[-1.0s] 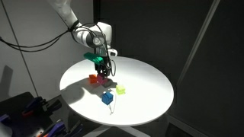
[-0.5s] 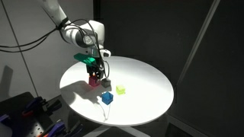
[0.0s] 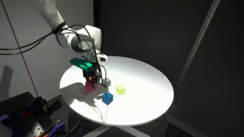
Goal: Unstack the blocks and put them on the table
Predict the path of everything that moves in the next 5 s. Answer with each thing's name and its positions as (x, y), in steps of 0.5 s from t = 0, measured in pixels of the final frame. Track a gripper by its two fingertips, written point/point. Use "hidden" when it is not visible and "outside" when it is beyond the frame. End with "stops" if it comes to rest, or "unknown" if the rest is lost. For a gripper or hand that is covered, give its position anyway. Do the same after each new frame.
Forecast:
magenta block: (91, 86) (91, 90) (88, 95) stops
gripper: (93, 88)/(88, 84) (94, 91)/(89, 88) (95, 93)/(88, 88) (96, 93)/(87, 87) (94, 90)/(84, 84) (93, 83)/(84, 77) (93, 74)/(84, 69) (90, 68)/(81, 62) (82, 64)/(74, 58) (80, 60)/(72, 54) (80, 60)/(72, 54)

